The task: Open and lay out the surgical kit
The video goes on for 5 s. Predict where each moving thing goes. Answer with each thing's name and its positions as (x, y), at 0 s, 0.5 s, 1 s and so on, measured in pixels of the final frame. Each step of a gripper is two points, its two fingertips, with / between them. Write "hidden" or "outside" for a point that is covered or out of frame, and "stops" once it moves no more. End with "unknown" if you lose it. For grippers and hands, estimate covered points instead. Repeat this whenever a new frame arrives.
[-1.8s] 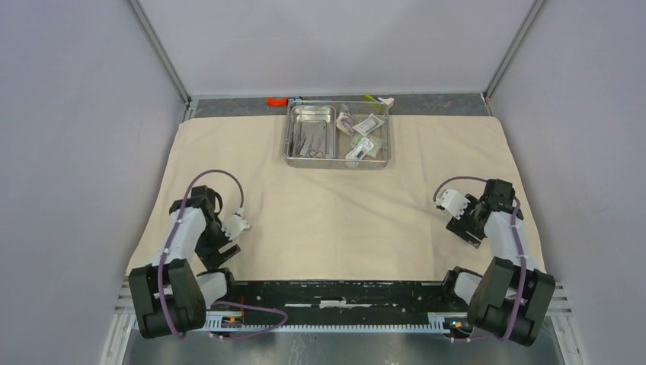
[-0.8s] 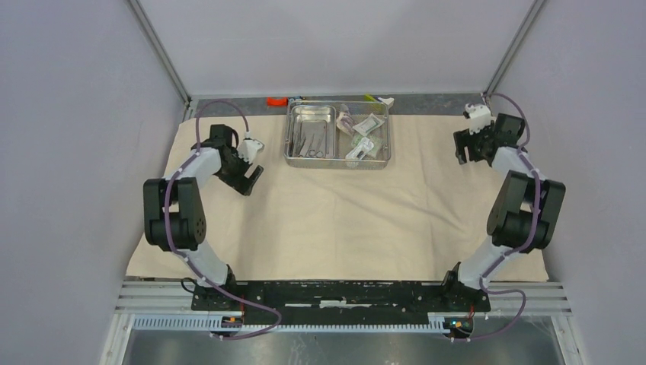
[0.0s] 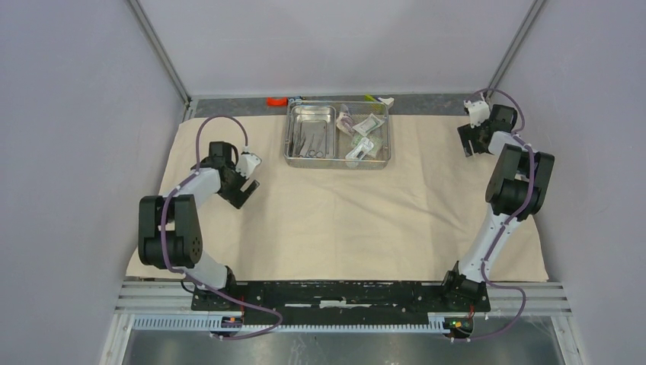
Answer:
robot's left gripper: (220, 189)/(240, 204) (216, 193)/(236, 209) (220, 206)/(238, 223) (322, 185)/(325, 212) (372, 235)/(367, 261) (374, 242)/(367, 266) (375, 250)/(367, 275) (365, 236)/(360, 263) (287, 166)/(304, 184) (239, 155)/(262, 161) (233, 147)/(257, 152)
robot's right gripper: (469, 150)/(489, 143) (478, 147)/(498, 139) (479, 149)/(500, 140) (468, 140)/(490, 130) (459, 153)/(479, 146) (464, 151)/(484, 144) (467, 151)/(487, 143) (467, 150)/(489, 139) (453, 218)/(469, 200) (456, 238)/(469, 219) (462, 244)/(474, 224)

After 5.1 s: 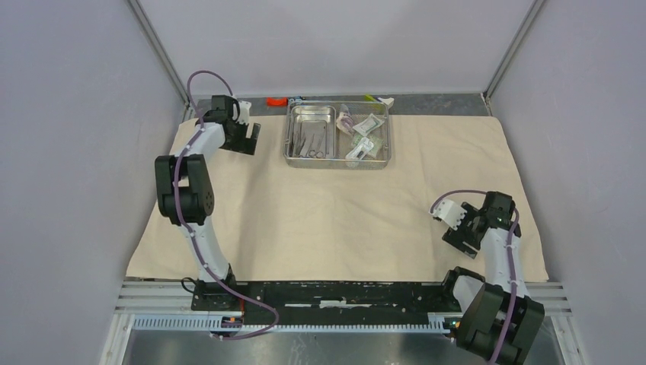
robot's left gripper: (229, 148)/(252, 153) (218, 158)/(241, 164) (213, 148)/(236, 152) (202, 151)/(225, 154) (196, 156)/(220, 158) (201, 154)/(226, 155) (209, 161)/(233, 160) (217, 157)/(240, 158) (265, 126)/(285, 129) (282, 135)/(296, 135) (286, 135)/(287, 134)
robot's right gripper: (463, 247)/(475, 226) (462, 200)/(482, 185) (465, 173)/(486, 164) (465, 174)/(486, 165) (465, 176)/(486, 167) (466, 155)/(487, 148) (461, 141)/(482, 135) (467, 136)/(487, 129) (467, 137)/(489, 130) (459, 145)/(481, 136) (455, 149)/(477, 140)

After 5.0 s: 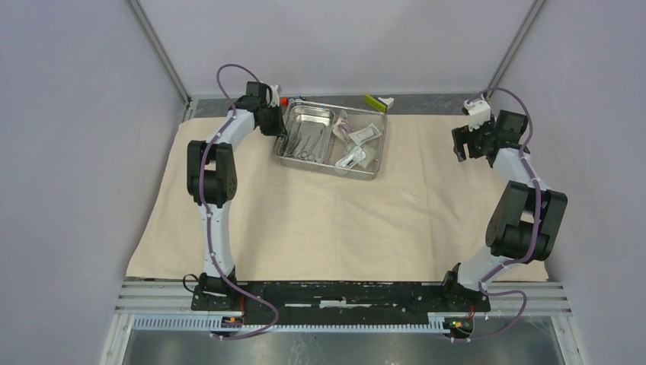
large metal kit tray: (331, 139) (311, 138) (292, 137) (285, 138) stops
purple printed packet: (342, 128) (322, 128) (301, 126) (294, 126) (294, 126) (294, 126) (294, 127) (294, 129) (295, 130) (320, 114) (381, 162)
green packet: (361, 154) (342, 153) (324, 149) (317, 149) stops
narrow white packet: (350, 159) (333, 158) (314, 155) (308, 154) stops
flat white labelled pouch: (364, 134) (345, 132) (325, 129) (318, 128) stops
robot's left gripper: (285, 134)/(285, 134) (251, 139)/(252, 139) (240, 140)/(241, 140) (239, 141)/(240, 141) (230, 129)/(249, 127) (291, 104)/(308, 109) (289, 119)/(304, 123) (293, 123)/(300, 125) (296, 125)/(296, 125) (307, 106)/(307, 106) (388, 161)/(388, 161)
robot's right gripper: (455, 149)/(476, 140) (454, 149)/(476, 140) (454, 149)/(475, 140) (453, 150)/(475, 140) (449, 150)/(469, 141) (439, 153)/(460, 142) (436, 163)/(456, 152) (435, 163)/(455, 153) (435, 163)/(455, 153) (434, 163)/(454, 153) (451, 158)/(474, 150)

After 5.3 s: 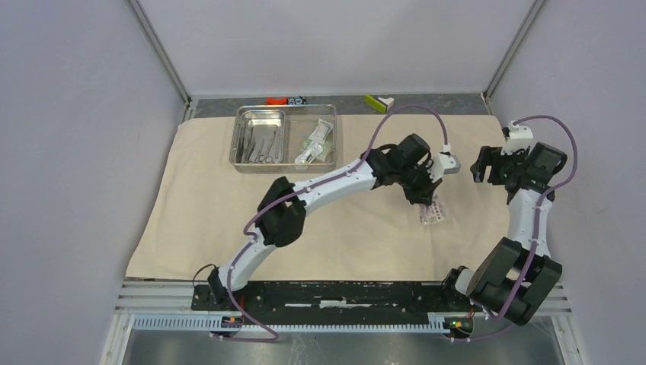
purple printed packet: (431, 211) (445, 231) stops
green packet: (317, 149) (317, 149) (317, 149) (317, 149) (317, 149) (317, 149) (318, 149) (319, 149) (318, 143) (322, 135) (339, 144)
narrow white packet: (308, 154) (308, 154) (308, 154) (308, 154) (308, 154) (308, 154) (307, 155) (304, 157) (301, 154) (302, 151) (319, 166)
robot's left gripper: (430, 203)/(430, 203) (447, 224)/(447, 224) (430, 206)/(436, 228) (365, 138)/(381, 159) (309, 129)/(327, 136) (306, 129)/(322, 133) (307, 141)/(322, 142) (304, 148)/(317, 148) (311, 144)/(311, 144) (304, 123)/(304, 123) (329, 137)/(329, 137)
robot's right gripper: (471, 167)/(496, 165) (469, 168)/(493, 167) (465, 168)/(488, 166) (433, 168)/(453, 159) (427, 168)/(447, 157) (427, 169)/(448, 157) (427, 170)/(447, 159) (427, 171)/(447, 160) (427, 171)/(447, 160) (429, 171)/(449, 160) (435, 170)/(457, 159)

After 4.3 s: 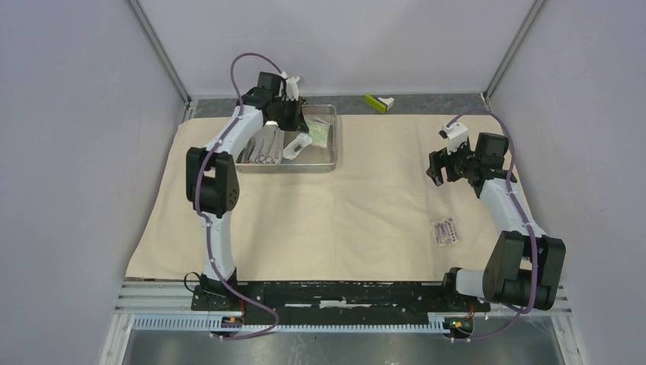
green packet: (316, 132) (333, 141) (356, 164) (398, 220) (417, 234) (420, 233) stops
narrow white packet: (297, 146) (313, 161) (346, 193) stops
robot's left gripper: (308, 131)/(308, 131) (316, 127)/(316, 127) (344, 151)/(344, 151) (392, 216)/(392, 216) (414, 226)/(414, 226) (415, 227)/(415, 227) (420, 222)/(420, 223) (415, 210)/(415, 227) (396, 183)/(400, 208) (344, 175)/(353, 193) (341, 184)/(347, 201)
robot's right gripper: (427, 171)/(447, 160) (434, 170)/(455, 158) (435, 171)/(457, 160) (451, 174)/(475, 167) stops

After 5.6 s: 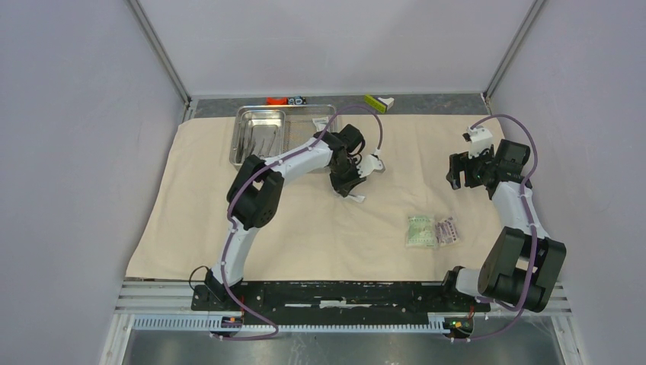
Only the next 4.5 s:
narrow white packet: (349, 193) (363, 207) (383, 228) (394, 231) stops
robot's left gripper: (346, 194)/(346, 196) (362, 208)/(362, 208) (378, 228)/(378, 228) (392, 232)/(392, 232) (398, 229)/(395, 231) (399, 218)/(385, 226) (388, 181)/(376, 202) (313, 107)/(331, 119) (310, 125)/(324, 125) (315, 127)/(326, 125)

